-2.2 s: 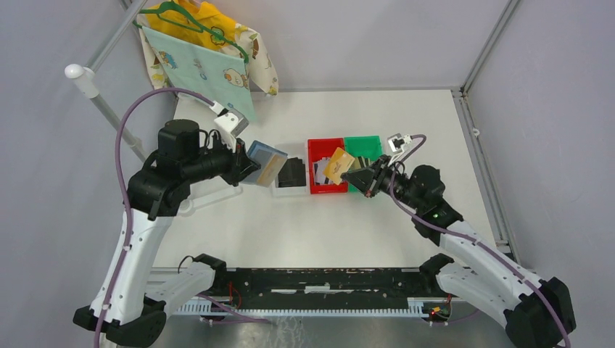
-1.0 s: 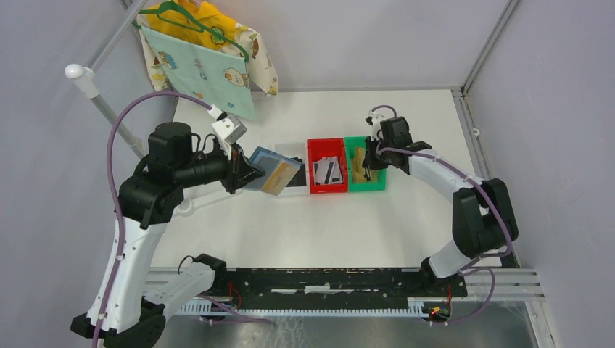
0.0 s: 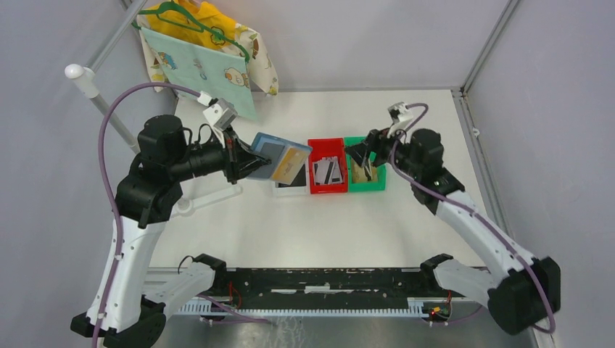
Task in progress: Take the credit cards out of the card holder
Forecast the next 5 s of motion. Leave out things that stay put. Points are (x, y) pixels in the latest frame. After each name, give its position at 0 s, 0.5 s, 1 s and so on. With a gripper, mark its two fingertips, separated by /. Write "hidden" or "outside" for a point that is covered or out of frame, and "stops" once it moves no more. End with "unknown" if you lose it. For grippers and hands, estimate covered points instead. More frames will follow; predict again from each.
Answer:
blue card holder: (279, 159) (287, 155) (296, 152) (280, 184) (263, 216) (257, 221) (260, 217) (272, 204) (279, 199) (281, 205) (283, 211)
gold credit card: (290, 165) (298, 162) (306, 158) (291, 183) (276, 208) (271, 212) (274, 207) (280, 192) (281, 187) (278, 194) (275, 201)
robot's left gripper: (270, 158)/(271, 159) (284, 143)/(285, 144) (281, 148)/(286, 158) (256, 152)/(269, 182) (262, 170)/(269, 199) (268, 198)/(268, 222) (271, 205)/(271, 207) (280, 176)/(280, 178) (277, 171)/(278, 191) (275, 191)/(276, 201) (273, 210)/(273, 215)
robot's right gripper: (345, 148)/(361, 142) (321, 178)/(322, 163) (303, 170)/(303, 169) (297, 184)/(297, 183) (288, 213)/(288, 212) (280, 217)/(280, 216) (278, 226)/(281, 199) (286, 204)/(287, 181) (286, 197)/(286, 195) (284, 206)/(284, 204) (280, 209)/(280, 207)

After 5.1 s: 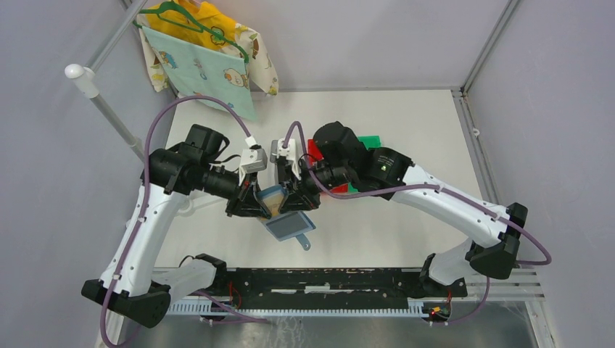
blue card holder: (283, 212) (286, 205) (289, 199) (290, 207) (290, 209) (290, 209) (290, 200) (289, 194) stops
robot's left gripper: (272, 212)/(272, 215) (278, 199)/(278, 202) (279, 191)/(280, 204) (280, 203)/(280, 211) (277, 207)/(277, 214) (275, 209)/(275, 212) (278, 200)/(278, 202) (277, 191)/(278, 193) stops
robot's right gripper: (279, 210)/(279, 206) (295, 207)/(296, 195) (287, 195)/(287, 194) (289, 202)/(289, 202) (289, 203)/(289, 203) (289, 204)/(289, 203) (301, 185)/(306, 167) (304, 210)/(304, 197) (296, 210)/(295, 200) (290, 213)/(289, 205) (290, 207)/(290, 196)

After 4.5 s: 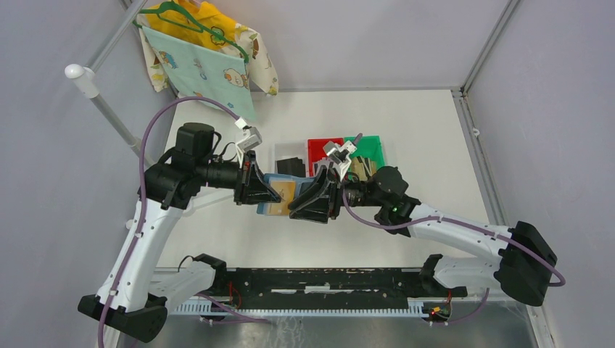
robot's right gripper: (290, 213)/(288, 205) (291, 206)/(291, 195) (292, 204)/(293, 192) (290, 202)/(290, 192) (289, 200)/(288, 193) (281, 193)/(283, 186) (283, 190)/(283, 190) (290, 193)/(290, 193) (282, 196)/(284, 190) (285, 190)/(285, 190) (294, 197)/(294, 197)

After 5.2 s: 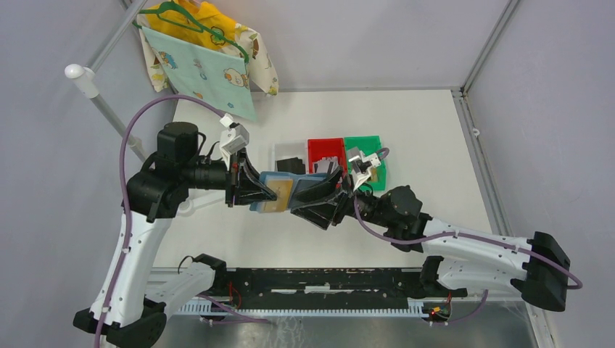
blue card holder: (286, 193) (287, 203) (287, 205) (287, 210) (287, 211) (287, 209) (286, 204) (285, 184) (286, 187) stops
gold credit card: (277, 196) (275, 204) (275, 205) (276, 212) (277, 214) (278, 212) (279, 206) (280, 186) (283, 189) (283, 192) (281, 194)
robot's left gripper: (277, 194)/(278, 196) (274, 201)/(274, 205) (274, 201)/(274, 204) (275, 200)/(274, 213) (275, 208)/(273, 221) (275, 213)/(275, 216) (276, 203)/(277, 206) (277, 184)/(278, 186) (281, 189)/(281, 191) stops
robot's right gripper: (292, 206)/(293, 193) (303, 179)/(317, 147) (293, 201)/(296, 184) (294, 207)/(294, 207) (297, 209)/(297, 209) (294, 210)/(294, 210) (306, 194)/(306, 173) (308, 199)/(307, 183) (298, 202)/(296, 191) (295, 207)/(292, 197) (288, 197)/(288, 196)

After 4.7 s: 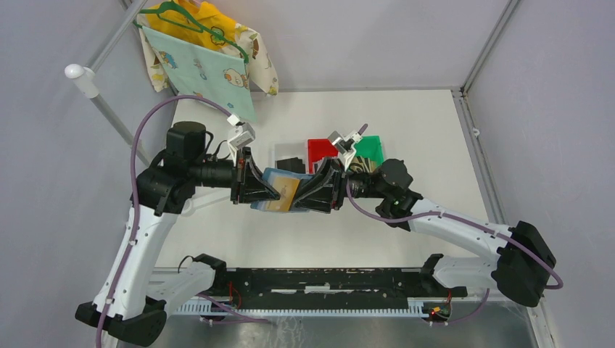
robot's right gripper: (292, 203)/(291, 197) (286, 197)/(286, 197) (294, 203)/(294, 203) (296, 206)/(296, 197) (288, 204)/(287, 193) (285, 197)/(285, 195) (285, 190)/(285, 190) (297, 205)/(297, 205) (296, 207)/(294, 200) (292, 197)/(291, 194) (286, 187)/(286, 187)

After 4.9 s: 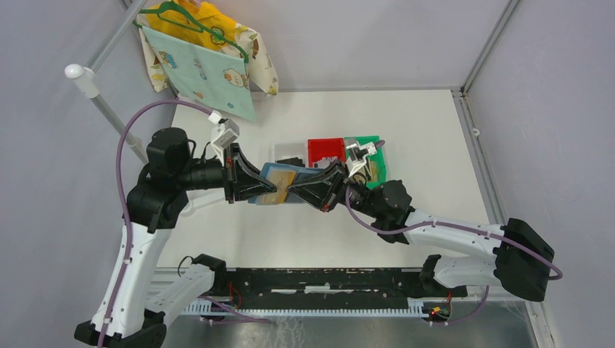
blue card holder: (284, 185) (289, 188) (288, 186) (288, 184) (287, 183) (286, 189) (282, 209) (284, 217) (291, 217) (295, 227) hidden
gold credit card: (278, 186) (286, 190) (286, 188) (289, 187) (308, 180) (345, 168) (357, 167) (362, 167) stops
robot's left gripper: (278, 185)/(279, 187) (281, 187)/(281, 190) (280, 185)/(281, 188) (281, 183)/(281, 185) (279, 180)/(280, 183) (273, 188)/(274, 191) (271, 213)/(272, 215) (283, 211)/(283, 214) (291, 204)/(292, 207) (298, 216)/(298, 219) (299, 206)/(299, 209)
robot's right gripper: (286, 188)/(286, 187) (300, 190)/(300, 190) (297, 195)/(297, 190) (292, 195)/(291, 190) (310, 192)/(310, 192) (355, 163)/(355, 163) (365, 164)/(365, 164) (362, 168)/(362, 168) (359, 170)/(370, 167) (358, 155)/(375, 151) (346, 174)/(363, 169)

